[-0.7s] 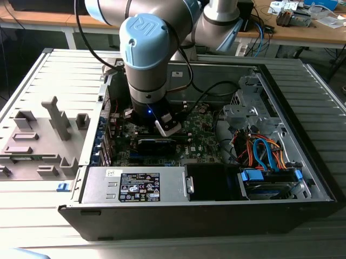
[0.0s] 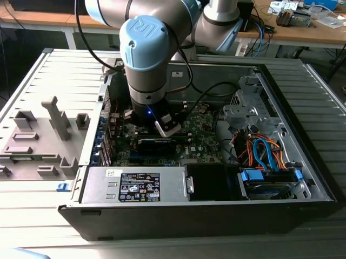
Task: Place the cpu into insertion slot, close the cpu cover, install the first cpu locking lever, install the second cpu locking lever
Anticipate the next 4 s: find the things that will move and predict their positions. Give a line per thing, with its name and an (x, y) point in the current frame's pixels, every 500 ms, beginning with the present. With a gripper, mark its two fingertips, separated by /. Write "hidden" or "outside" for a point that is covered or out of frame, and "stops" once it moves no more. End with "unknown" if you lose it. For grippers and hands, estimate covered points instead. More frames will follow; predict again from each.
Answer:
gripper: (152, 130)/(152, 130) (152, 130)/(151, 130) (155, 128)/(155, 128) (158, 126)/(158, 126) (162, 123)/(162, 123) (164, 124)/(164, 124) (166, 124)/(165, 124) (167, 123)/(167, 123) (168, 119)/(168, 119)

